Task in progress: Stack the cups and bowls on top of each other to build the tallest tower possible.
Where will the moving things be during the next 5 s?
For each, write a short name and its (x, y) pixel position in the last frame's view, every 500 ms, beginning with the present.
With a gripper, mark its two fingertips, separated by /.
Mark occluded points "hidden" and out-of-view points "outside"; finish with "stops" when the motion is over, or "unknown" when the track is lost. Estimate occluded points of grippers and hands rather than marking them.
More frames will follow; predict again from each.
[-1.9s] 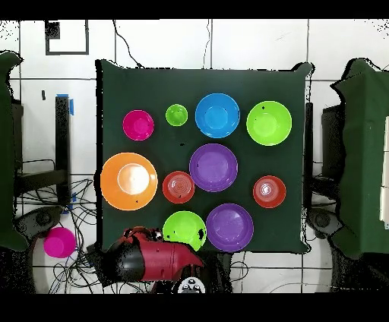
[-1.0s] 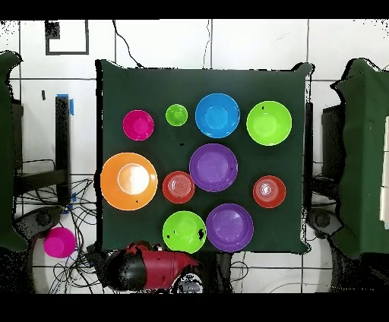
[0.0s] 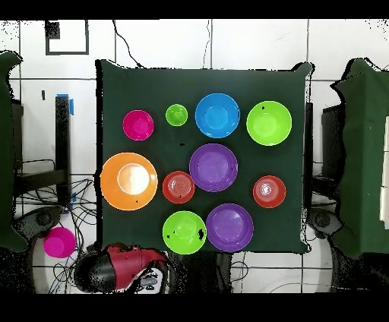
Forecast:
orange bowl: (129, 181) (129, 181) (129, 181) (129, 181) (129, 181) (129, 181) (129, 181) (127, 183) (122, 188) (116, 198) (113, 202)
gripper: (125, 245)/(137, 245) (118, 239)/(130, 240) (110, 231)/(122, 230) (104, 226)/(116, 225) (99, 223)/(110, 223) (90, 229)/(102, 228) (97, 221)/(109, 221) (110, 198)/(121, 199) (108, 195)/(119, 196) (100, 193)/(111, 193) (99, 194)/(110, 195)

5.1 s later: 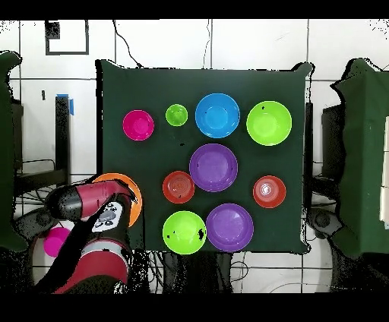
gripper: (99, 194)/(110, 195) (119, 182)/(131, 183) (168, 172)/(179, 174) (185, 173)/(196, 174) (168, 179)/(179, 179) (157, 184)/(169, 184) (144, 189)/(156, 188) (108, 204)/(121, 204) (82, 213)/(96, 213) (76, 217)/(90, 217) (83, 213)/(96, 214)

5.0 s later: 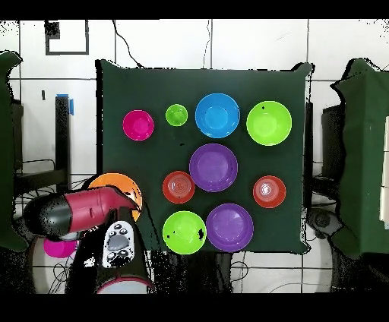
gripper: (83, 213)/(96, 214) (88, 213)/(101, 214) (79, 219)/(92, 220) (71, 228)/(84, 229) (85, 223)/(97, 225) (93, 222)/(104, 224) (88, 226)/(99, 227) (84, 226)/(95, 227) (81, 223)/(93, 224) (81, 218)/(93, 220) (82, 214)/(93, 216)

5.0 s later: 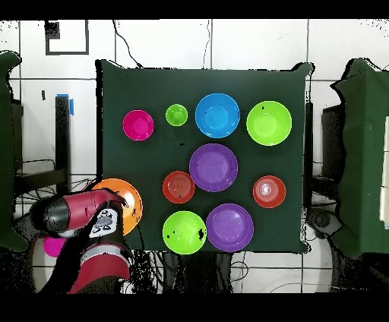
orange bowl: (114, 207) (114, 207) (114, 207) (114, 207) (112, 208) (110, 210) (110, 213) (120, 215) (123, 213) (123, 209) (118, 194)
gripper: (82, 214)/(93, 216) (84, 214)/(95, 216) (83, 215)/(94, 217) (83, 216)/(94, 217) (82, 214)/(94, 215) (84, 213)/(95, 214) (89, 210)/(97, 211) (100, 201)/(102, 202) (104, 198)/(105, 198) (106, 192)/(107, 192) (86, 193)/(86, 193)

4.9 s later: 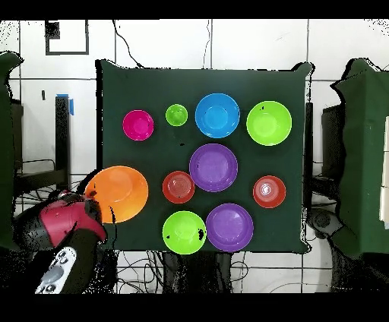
orange bowl: (117, 194) (123, 193) (133, 196) (129, 197) (122, 200) (112, 200) (90, 197) (72, 192) (36, 193) (11, 200) (17, 208)
gripper: (88, 192)/(88, 192) (99, 180)/(99, 180) (113, 179)/(113, 179) (109, 182)/(109, 182) (99, 189)/(99, 189) (88, 192)/(88, 192) (59, 186)/(59, 186) (40, 183)/(40, 183) outside outside outside

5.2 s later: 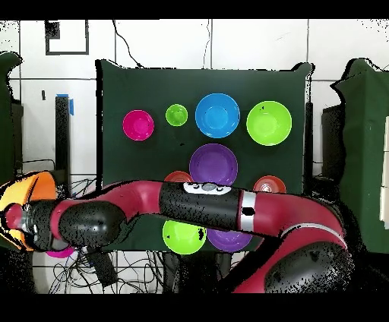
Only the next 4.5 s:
orange bowl: (26, 210) (41, 217) (49, 226) (65, 232) (81, 239) (78, 246) (67, 257) (58, 256) (55, 241) (58, 234)
gripper: (3, 213)/(3, 213) (24, 220)/(24, 220) (31, 230)/(31, 230) (56, 234)/(56, 234) (78, 243)/(78, 243) (74, 253)/(74, 253) (59, 267)/(59, 267) (50, 264)/(50, 264) (48, 246)/(48, 246) (51, 240)/(51, 240)

